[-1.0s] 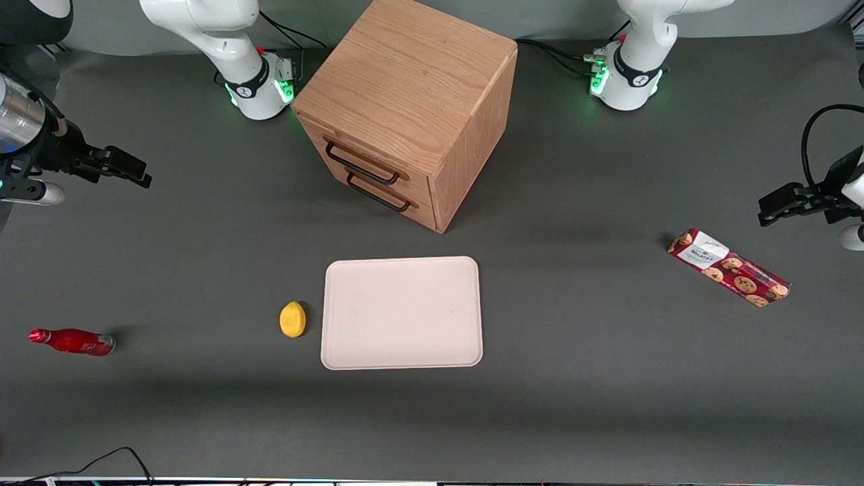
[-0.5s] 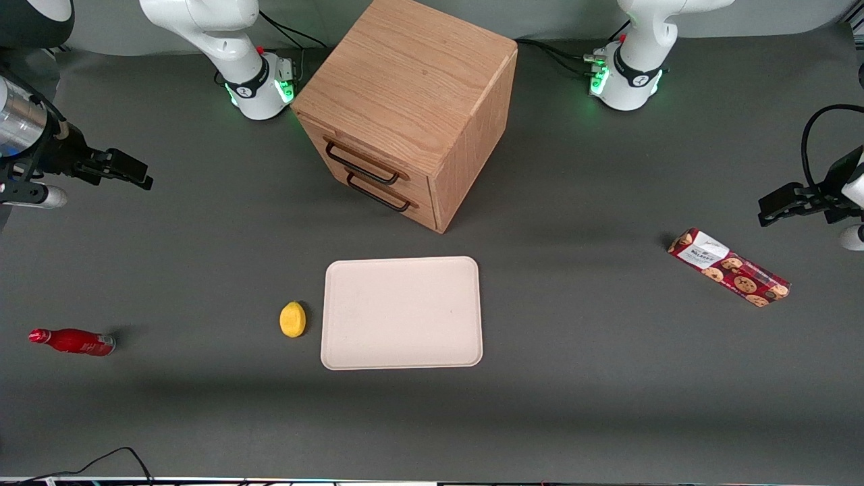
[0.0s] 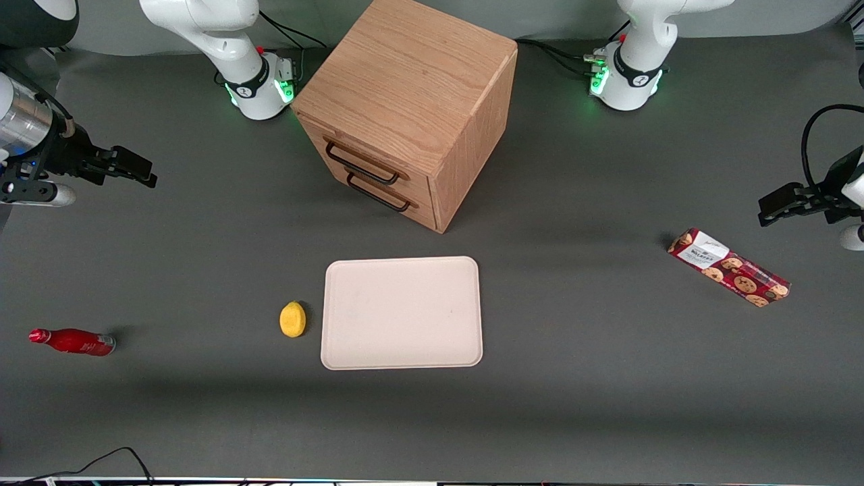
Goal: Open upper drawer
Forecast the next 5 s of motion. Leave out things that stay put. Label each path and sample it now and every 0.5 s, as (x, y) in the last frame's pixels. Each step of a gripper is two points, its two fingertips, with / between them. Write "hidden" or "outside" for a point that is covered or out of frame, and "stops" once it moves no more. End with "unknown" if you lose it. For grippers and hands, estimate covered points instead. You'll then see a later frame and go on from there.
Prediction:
wooden upper drawer with black handle: (389, 126) (389, 126) (389, 126) (389, 126) (389, 126) (389, 126) (389, 126) (385, 132) (379, 140) (366, 161) (352, 182)
gripper: (105, 180)/(153, 183) (176, 170)/(227, 159) (257, 154)/(295, 122) (295, 183)/(316, 142) (312, 193)/(331, 157) (322, 197)/(343, 163) (335, 194)/(356, 160) (340, 197)/(362, 165) (331, 214)/(354, 182) (298, 250)/(323, 220) (261, 282)/(286, 250)

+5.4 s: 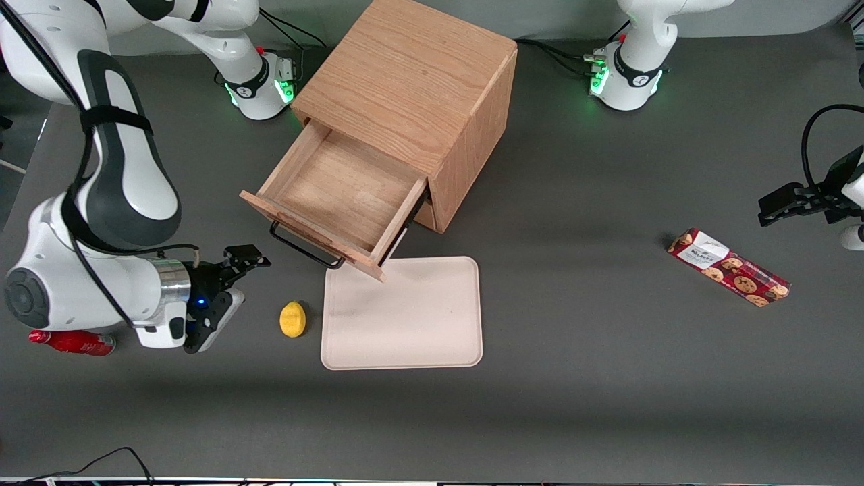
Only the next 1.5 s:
gripper: (241, 297)/(266, 263) (190, 228)/(233, 207) (146, 175)/(194, 179) (119, 170)/(168, 176)

